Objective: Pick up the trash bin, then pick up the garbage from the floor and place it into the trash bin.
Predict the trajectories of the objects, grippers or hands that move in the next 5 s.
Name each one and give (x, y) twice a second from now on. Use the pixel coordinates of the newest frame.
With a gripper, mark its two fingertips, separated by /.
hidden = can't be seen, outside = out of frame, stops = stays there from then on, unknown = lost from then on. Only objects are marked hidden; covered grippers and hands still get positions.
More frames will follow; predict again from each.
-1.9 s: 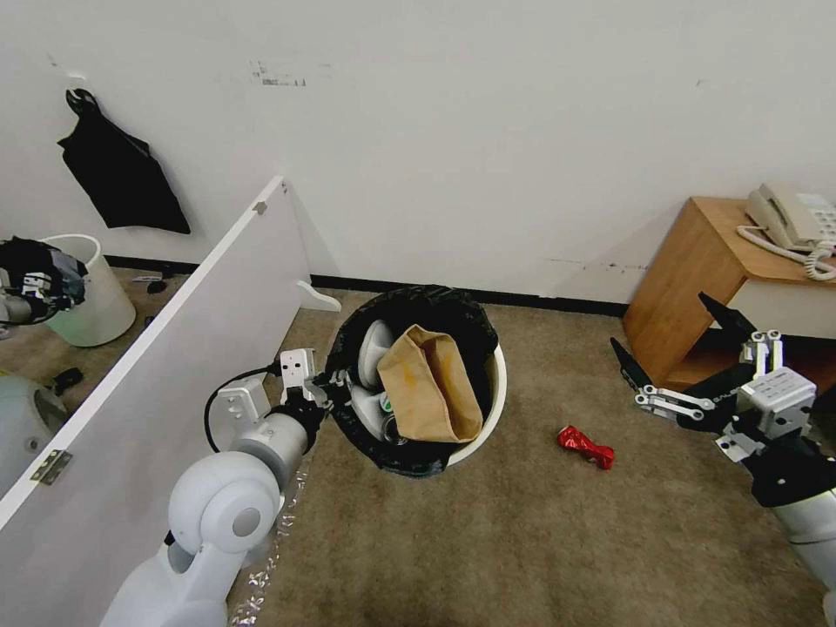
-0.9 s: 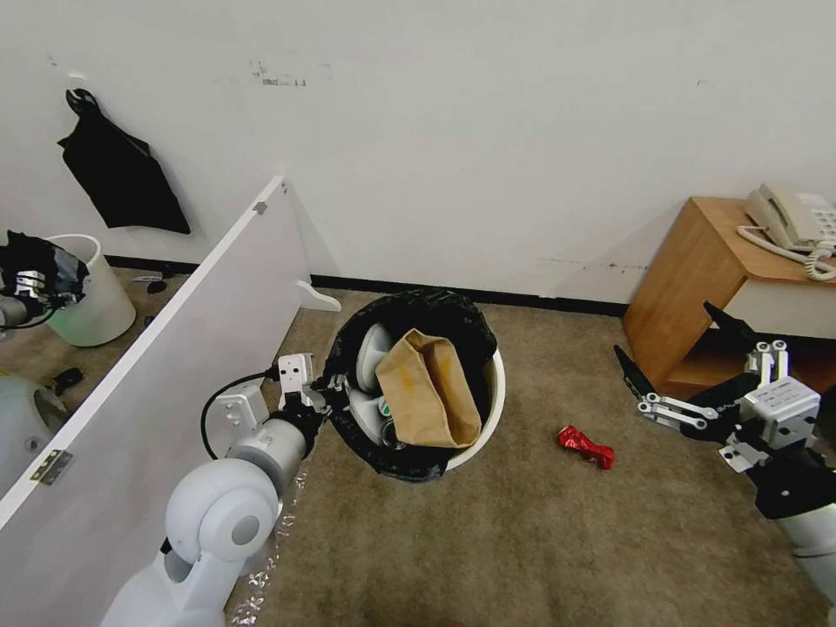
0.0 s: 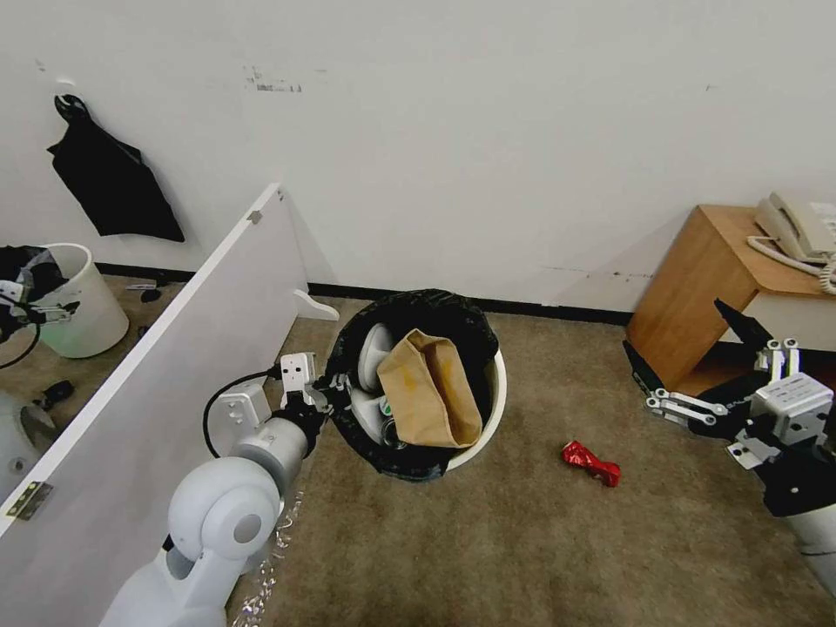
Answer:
crushed red can: (592, 464) (593, 470) (602, 495) (612, 522) (618, 541) stops
robot's right gripper: (722, 308)/(630, 348) (722, 309)/(631, 348) (722, 310)/(630, 349) (722, 311)/(630, 349) (711, 328)/(625, 366) (676, 368)/(610, 405) (654, 383)/(604, 418) (633, 393)/(591, 420) (645, 419)/(605, 441) (661, 443)/(623, 466) (681, 469)/(645, 496)

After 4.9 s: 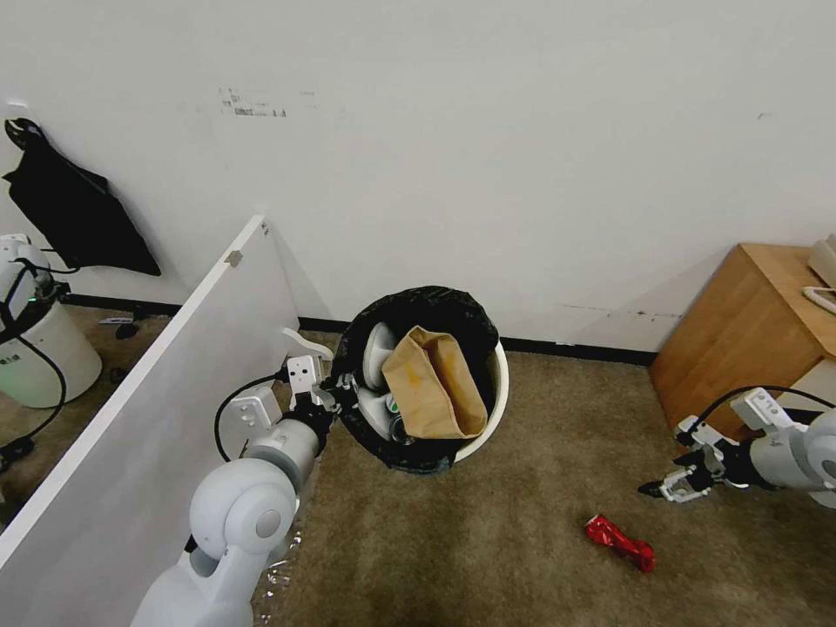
robot's right gripper: (679, 464)/(643, 491) (697, 475)/(662, 503) (722, 486)/(688, 517) (724, 485)/(692, 518) (706, 473)/(678, 509) (663, 478)/(642, 517) (638, 478)/(620, 517) (622, 483)/(606, 523) (616, 495)/(600, 535) (601, 502)/(586, 543) (604, 509)/(590, 551)

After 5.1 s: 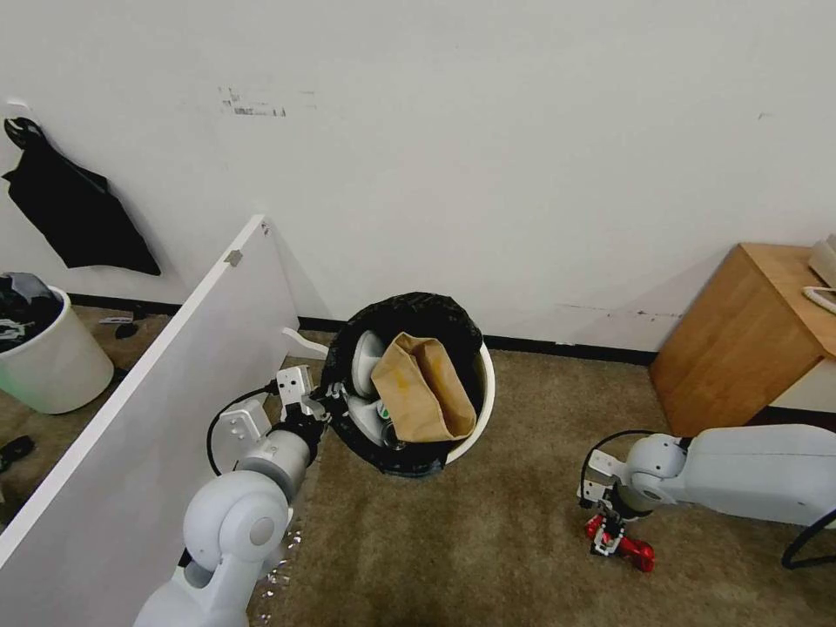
white trash bin with black liner: (408, 384) (406, 383) (400, 380) (400, 378) (398, 376) (396, 375) (396, 373) (395, 372) (395, 372) (397, 380) (398, 386)
crushed red can: (619, 543) (619, 543) (619, 543) (619, 543) (619, 543) (619, 543) (619, 543) (618, 544) (614, 543) (602, 537) (597, 510)
robot's right gripper: (608, 509)/(593, 551) (613, 503)/(598, 544) (602, 498)/(588, 539) (609, 504)/(595, 545) (602, 509)/(590, 551) (609, 514)/(596, 556) (607, 512)/(595, 554) (600, 521)/(592, 546) (598, 524)/(591, 544) (589, 517)/(580, 537) (575, 495)/(565, 513)

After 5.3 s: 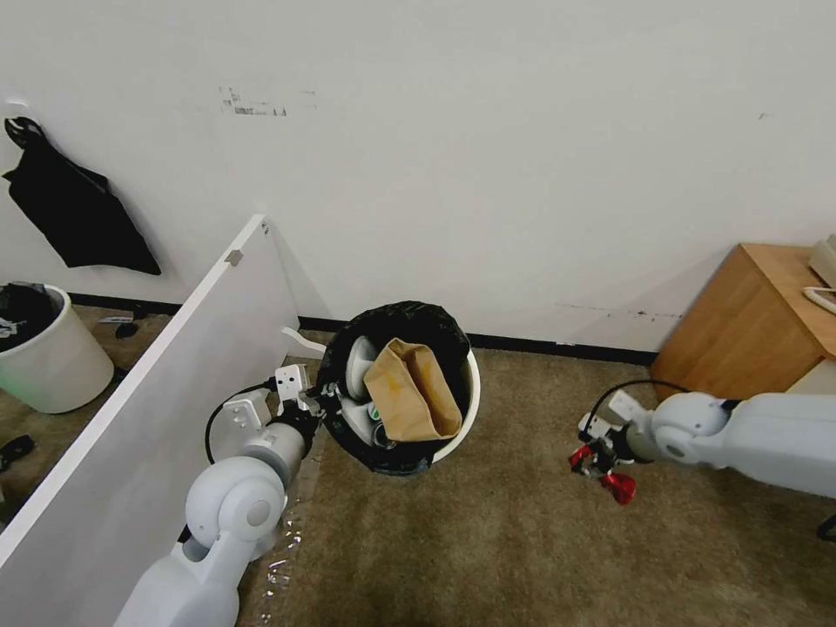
white trash bin with black liner: (398, 388) (401, 387) (410, 389) (431, 406) (460, 430) (483, 443) (500, 451) (513, 454) (523, 454) (529, 456) (536, 458)
crushed red can: (602, 475) (605, 434) (624, 392) (652, 360) (627, 329) (599, 317) (572, 323) (555, 345) (556, 358) (557, 369) (559, 379)
robot's left gripper: (339, 375)/(339, 375) (340, 375)/(341, 375) (349, 372)/(350, 372) (373, 389)/(373, 389) (399, 407)/(400, 407) (423, 419)/(423, 419) (438, 423)/(439, 423) (451, 422)/(452, 422) (458, 422)/(459, 422) (464, 425)/(465, 425) (466, 427)/(467, 427)
robot's right gripper: (585, 455)/(574, 472) (589, 416)/(575, 432) (612, 368)/(595, 384) (650, 323)/(627, 338) (628, 290)/(604, 307) (601, 268)/(576, 289) (563, 280)/(541, 304) (547, 306)/(526, 332) (547, 325)/(528, 352) (548, 337)/(530, 363) (551, 344)/(532, 370)

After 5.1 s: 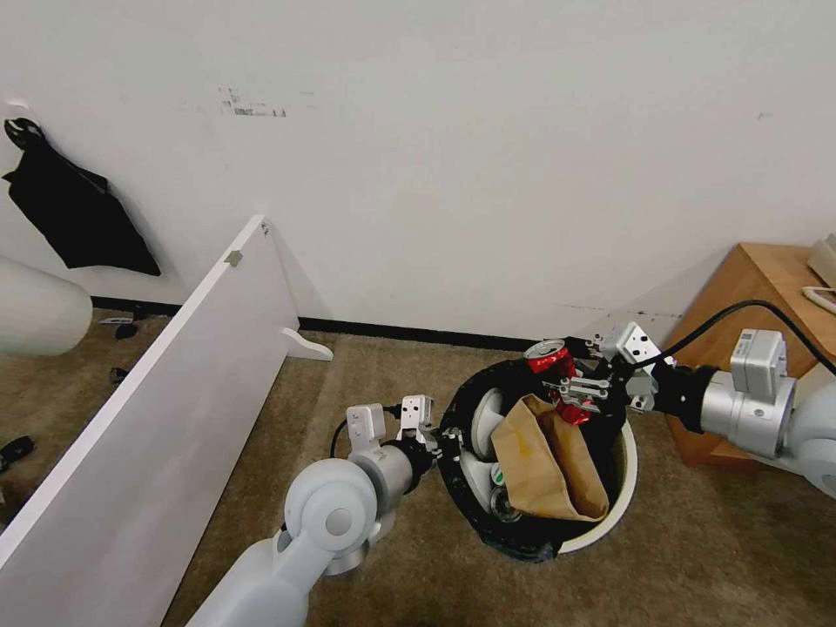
white trash bin with black liner: (537, 458) (536, 453) (536, 448) (534, 445) (533, 442) (529, 441) (520, 438) (510, 434) (507, 434) (505, 435) (500, 431)
crushed red can: (559, 381) (557, 389) (555, 396) (544, 396) (534, 397) (528, 397) (520, 395) (510, 391) (506, 390) (503, 389) (498, 386)
robot's left gripper: (467, 428)/(468, 428) (467, 426)/(468, 426) (466, 421)/(467, 421) (466, 418)/(467, 418) (464, 418)/(465, 418) (461, 418)/(462, 418) (454, 418)/(455, 418) (443, 414)/(444, 413) (439, 414)/(439, 413) stops
robot's right gripper: (551, 345)/(532, 371) (551, 354)/(532, 383) (549, 358)/(529, 388) (548, 359)/(529, 389) (561, 345)/(526, 400) (561, 345)/(526, 401) (558, 334)/(521, 392) (566, 311)/(524, 372) (616, 266)/(556, 331) (707, 248)/(626, 310) (772, 287)/(676, 338)

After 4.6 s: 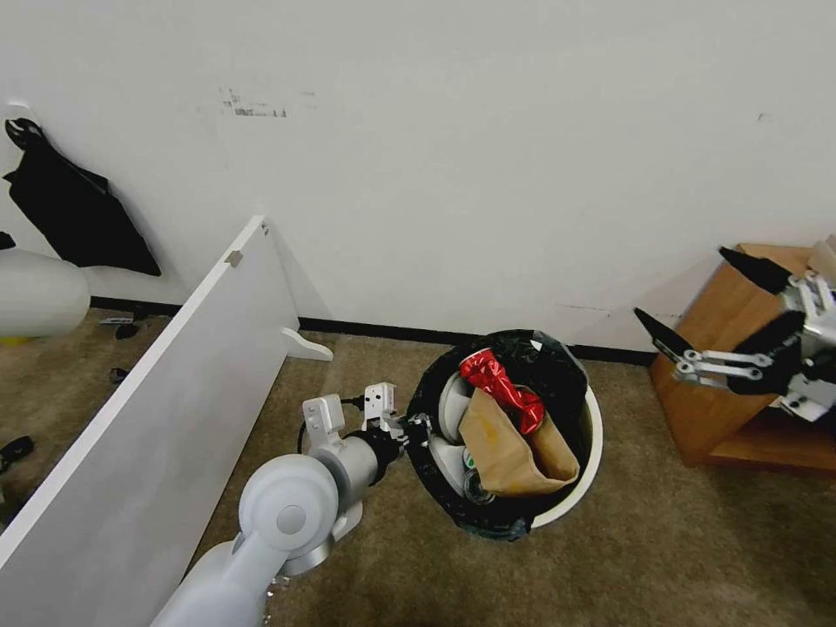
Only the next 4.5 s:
white trash bin with black liner: (504, 435) (499, 430) (494, 425) (489, 421) stops
crushed red can: (503, 389) (497, 386) (492, 382) (487, 379) stops
robot's left gripper: (436, 413)/(437, 413) (433, 410)/(433, 410) (427, 406)/(428, 406) stops
robot's right gripper: (732, 257)/(646, 315) (781, 288)/(683, 339) (834, 321)/(722, 359) outside/(752, 355) outside/(735, 360) outside/(723, 364) stops

